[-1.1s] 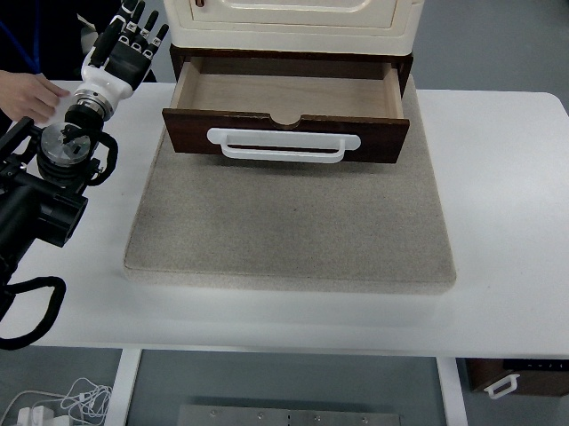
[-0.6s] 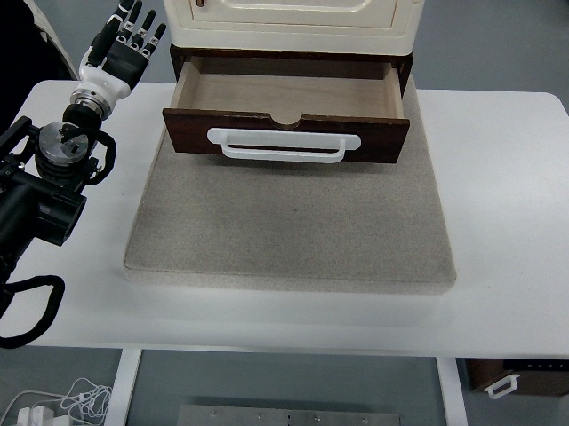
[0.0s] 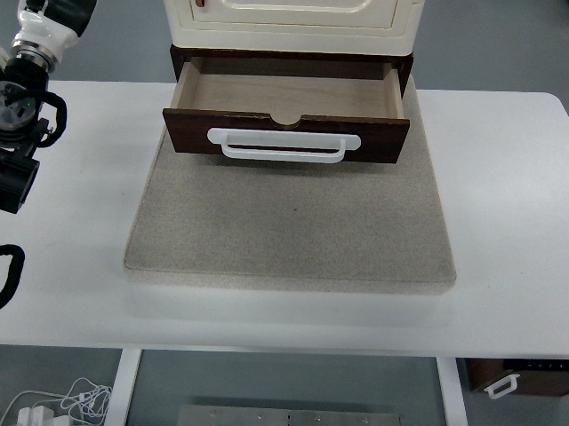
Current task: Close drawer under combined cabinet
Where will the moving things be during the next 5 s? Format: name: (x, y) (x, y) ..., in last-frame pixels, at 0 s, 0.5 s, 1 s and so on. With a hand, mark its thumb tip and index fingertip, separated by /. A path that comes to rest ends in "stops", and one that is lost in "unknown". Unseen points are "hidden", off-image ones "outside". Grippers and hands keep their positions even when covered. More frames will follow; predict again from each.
dark wooden drawer with white handle: (286, 110) (286, 110) (286, 110) (286, 110) (286, 110) (286, 110) (286, 110) (286, 110) (286, 108) (286, 103) (287, 97)
black and white robot hand: outside outside outside outside (389, 70)/(394, 31) (342, 143)/(369, 100) (296, 216)/(345, 170) (267, 249)/(326, 201) (261, 233)/(315, 184) (259, 218)/(309, 169) (259, 198)/(304, 148)

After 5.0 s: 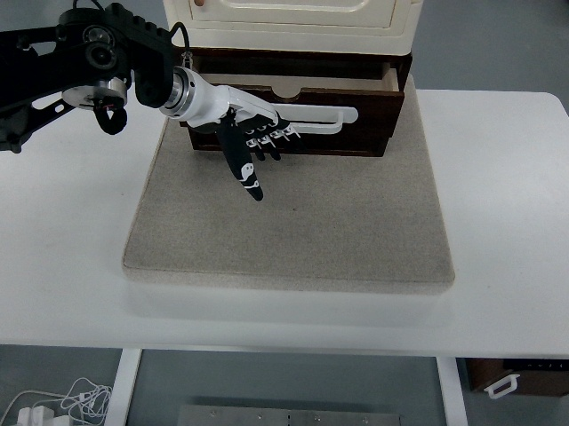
dark wooden drawer with white handle: (287, 97) (288, 93) (288, 88) stops
black and white robot hand: (259, 199)/(304, 149) (259, 185)/(299, 133) (259, 171)/(294, 117) (264, 156)/(296, 99) (289, 137)/(327, 72) (314, 117)/(358, 44) (329, 106)/(376, 28) outside outside outside (99, 4)/(105, 0)

